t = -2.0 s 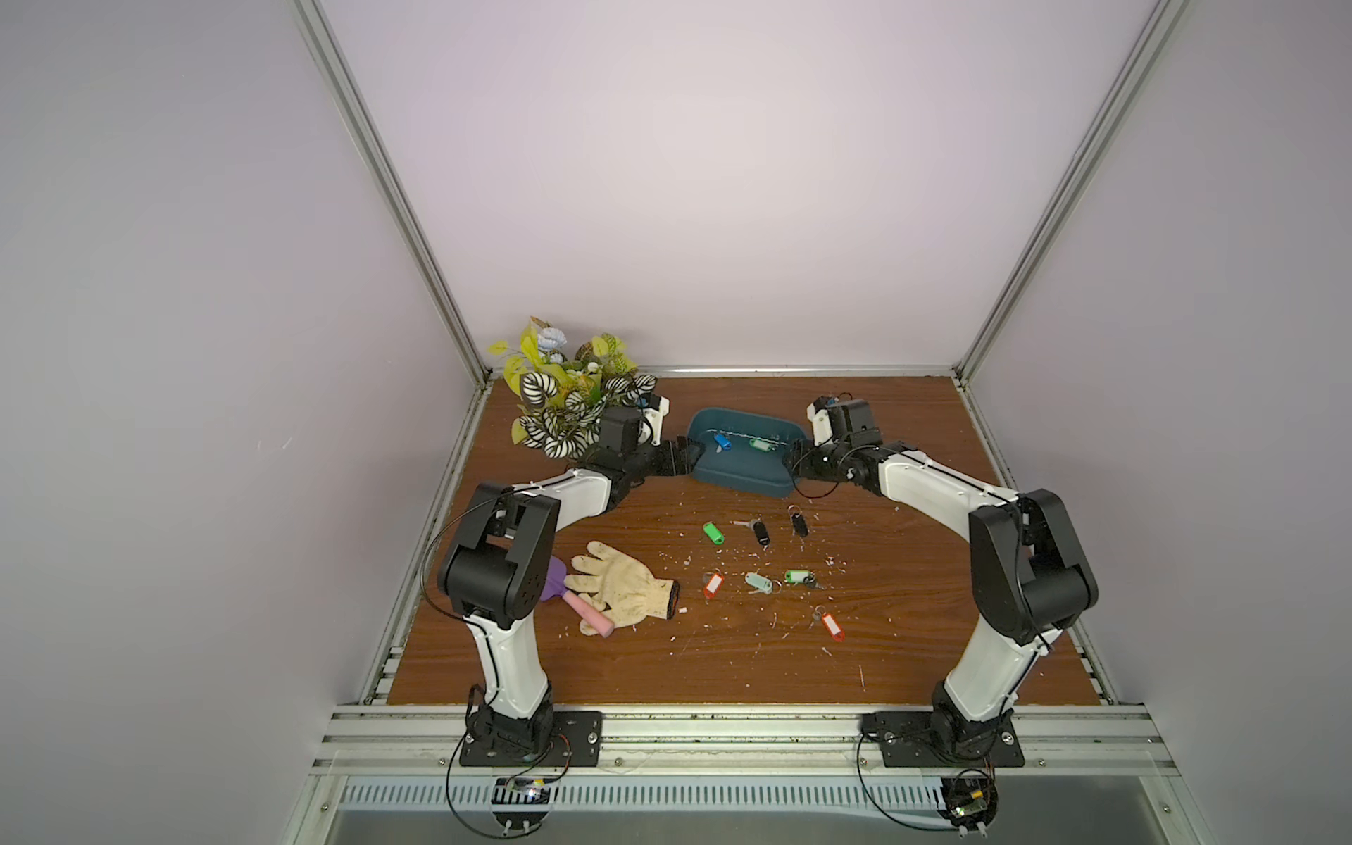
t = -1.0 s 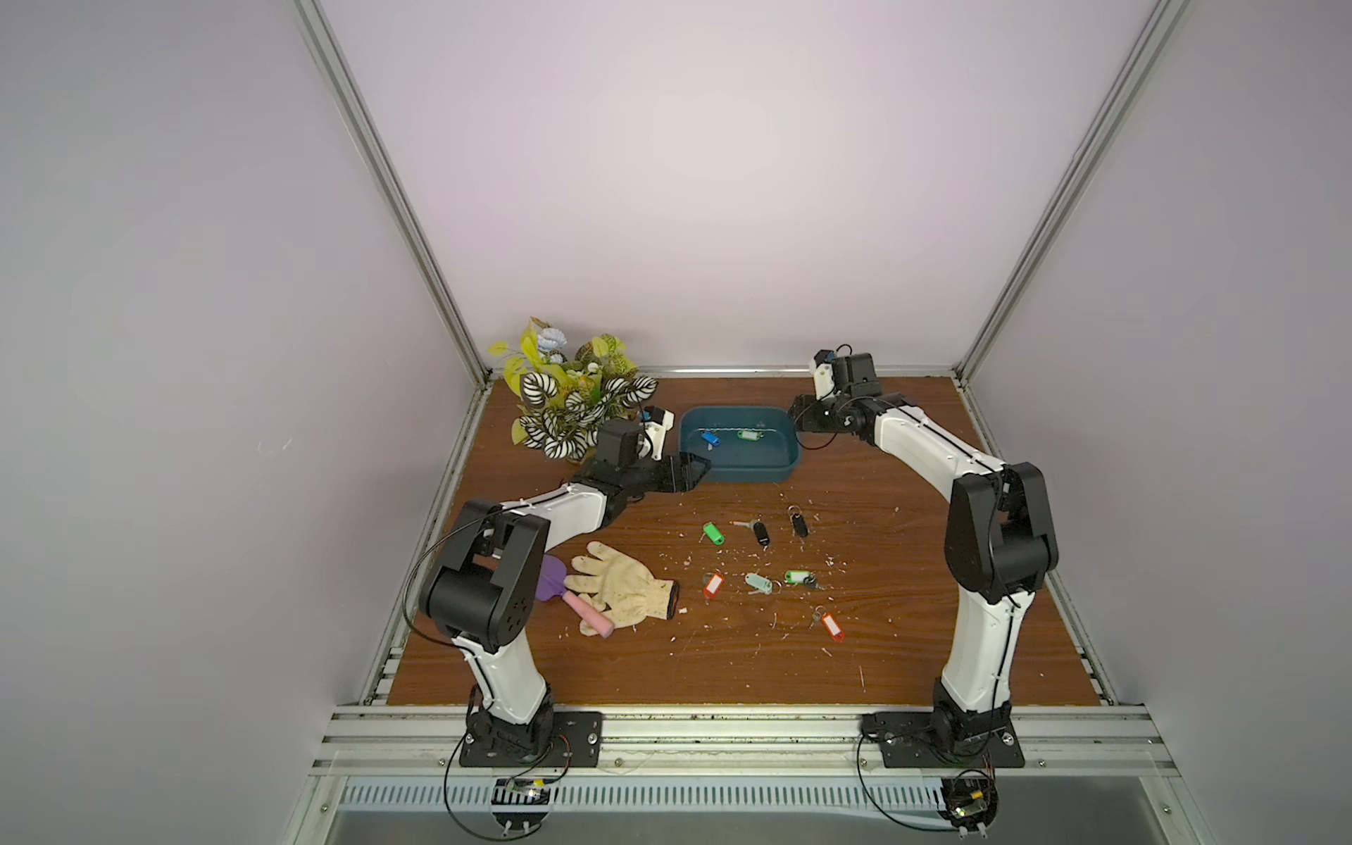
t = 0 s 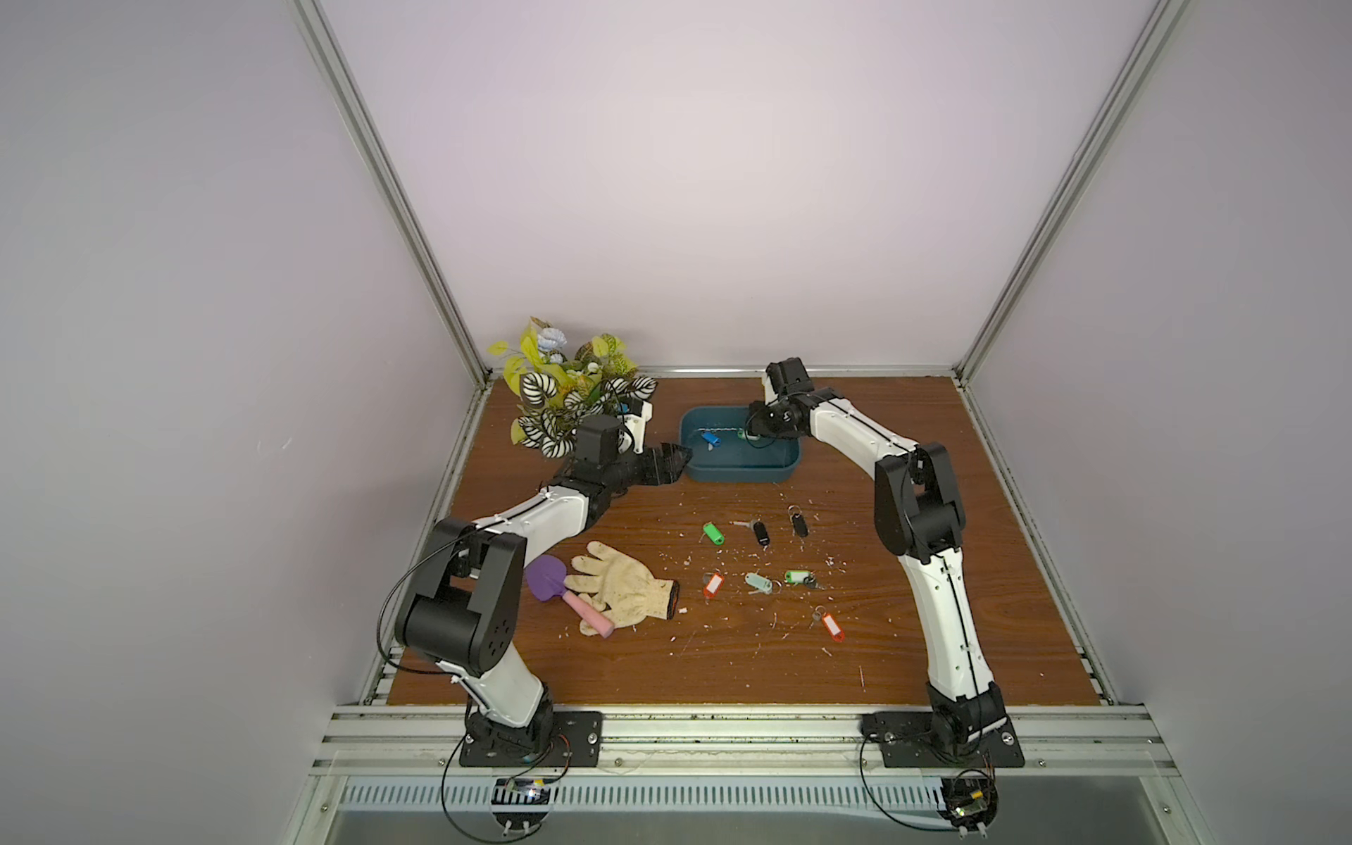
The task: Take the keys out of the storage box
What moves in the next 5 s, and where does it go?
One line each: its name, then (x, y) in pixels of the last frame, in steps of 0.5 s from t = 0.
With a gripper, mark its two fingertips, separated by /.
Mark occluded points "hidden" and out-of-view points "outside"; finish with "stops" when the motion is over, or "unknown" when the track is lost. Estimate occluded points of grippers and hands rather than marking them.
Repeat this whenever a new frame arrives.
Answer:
key with green tag: (746, 435) (746, 435) (741, 435) (741, 434) (741, 433) (741, 433) (743, 433) (742, 415) (748, 539) (772, 630) (780, 651)
robot's left gripper: (662, 454)/(690, 453) (660, 453)/(689, 452) (658, 454)/(686, 453) (656, 456)/(684, 454) (656, 456)/(684, 454) (655, 455)/(683, 454) (655, 455)/(683, 454) (655, 455)/(683, 454) (657, 458)/(688, 456) (667, 453)/(705, 453) (675, 436)/(718, 437)
robot's right gripper: (747, 422)/(767, 425) (750, 431)/(769, 434) (748, 425)/(758, 426) (748, 422)/(758, 423) (752, 423)/(759, 423) (756, 421)/(757, 421) (756, 421)/(757, 421) (754, 391)/(754, 391) (742, 488)/(742, 488) (769, 624)/(769, 623) (767, 619)/(784, 608)

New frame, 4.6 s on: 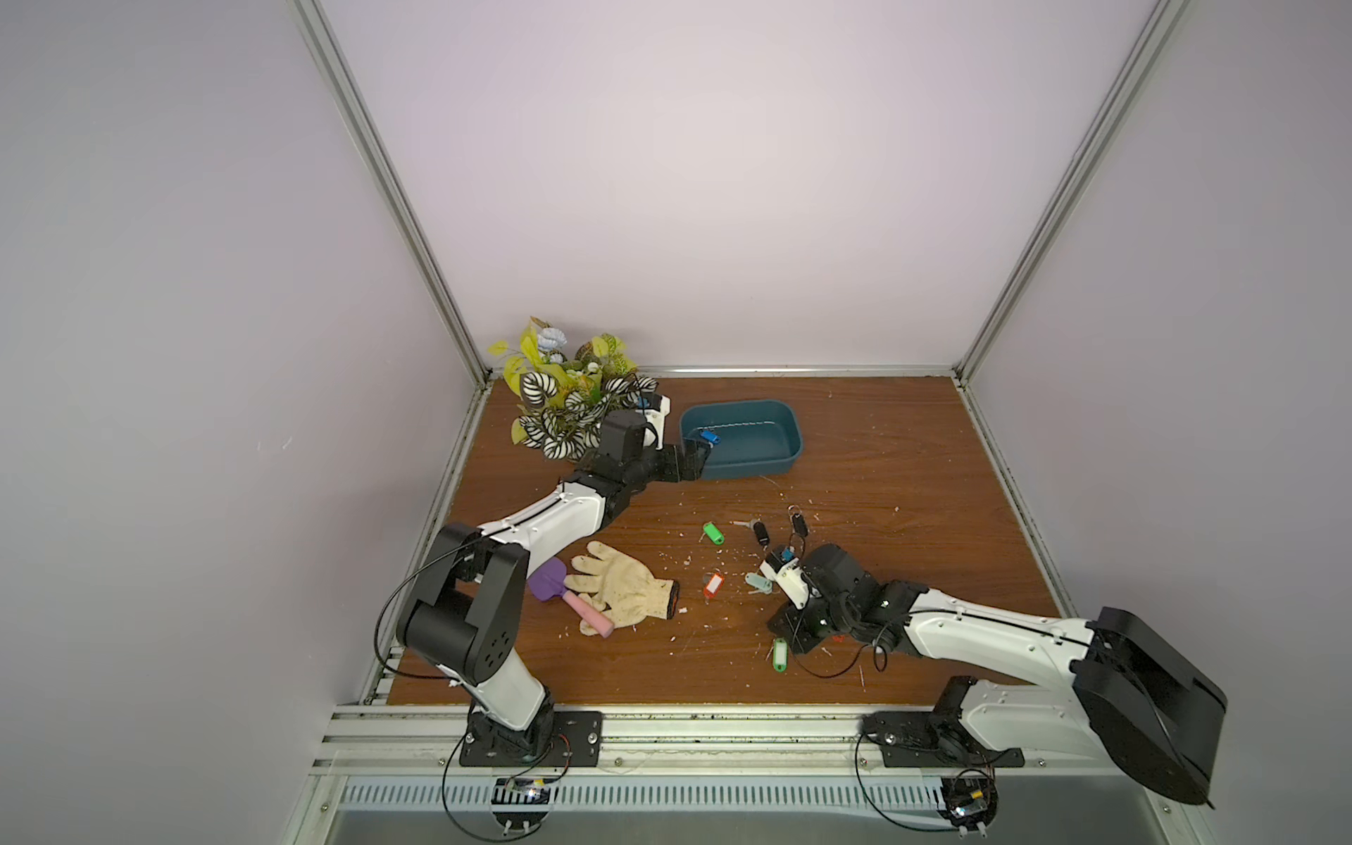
key with blue tag: (710, 437) hidden hidden (710, 437) hidden hidden hidden hidden hidden hidden (723, 632)
robot's left gripper: (670, 448)/(709, 448) (676, 437)/(720, 438) (706, 419)/(737, 422) (706, 430)/(732, 434) (708, 429)/(725, 432) (718, 430)/(718, 430) (725, 413)/(725, 413) (730, 449)/(731, 449) (738, 607)/(739, 607) (725, 630)/(739, 635) (688, 571)/(724, 578)
robot's right gripper: (770, 625)/(771, 625) (759, 600)/(792, 578) (792, 503)/(839, 486) (790, 504)/(835, 487) (785, 509)/(828, 493) (783, 508)/(825, 491) (781, 506)/(823, 490) (806, 488)/(855, 481) (830, 485)/(881, 487) (830, 492)/(880, 495) (835, 493)/(887, 497)

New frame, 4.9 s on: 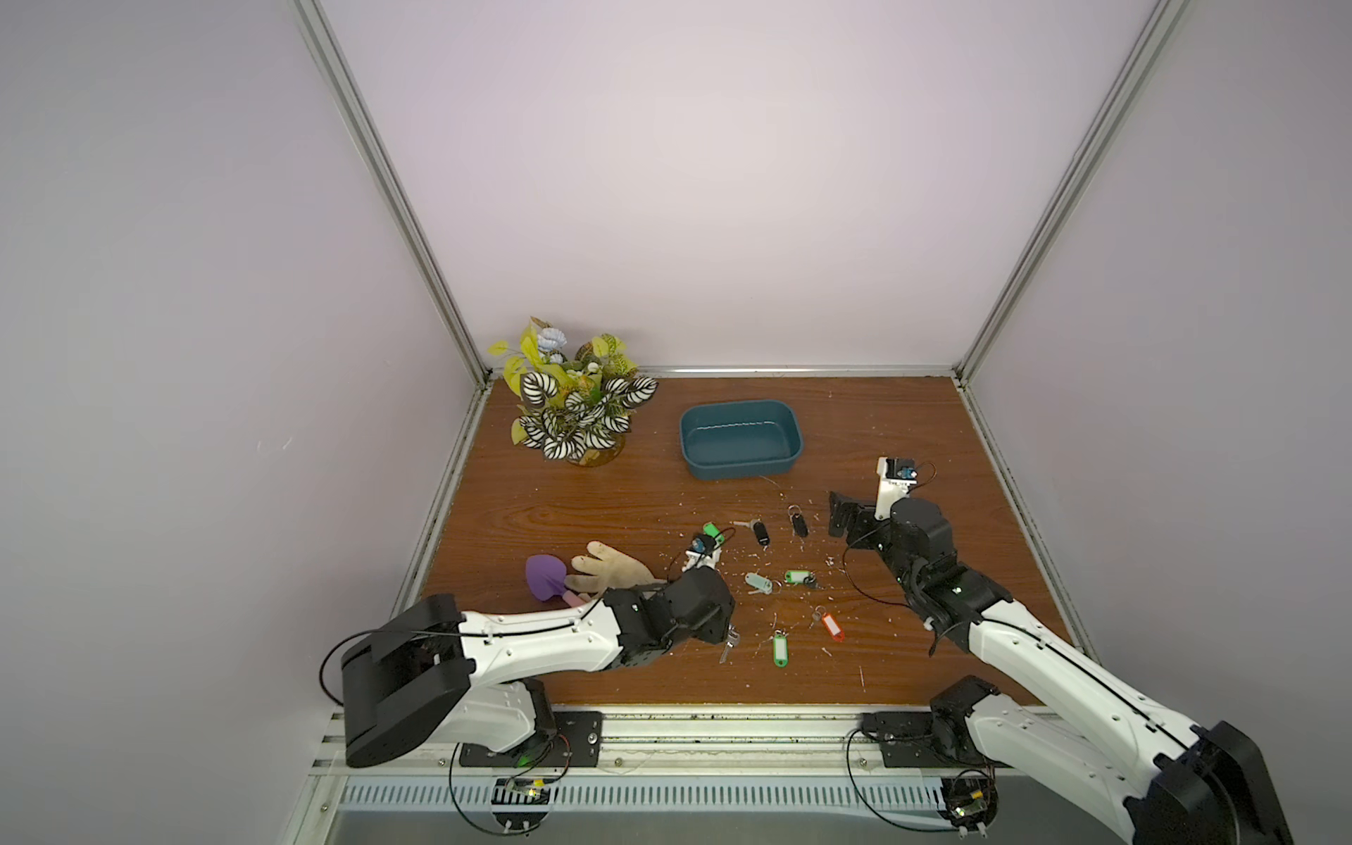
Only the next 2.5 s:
robot's left gripper: (702, 596)/(733, 603) (572, 474)/(625, 461) (526, 520)/(578, 517) (537, 495)/(585, 496) stops
robot's right gripper: (832, 494)/(883, 497) (857, 489)/(912, 495) (878, 491)/(932, 494) stops

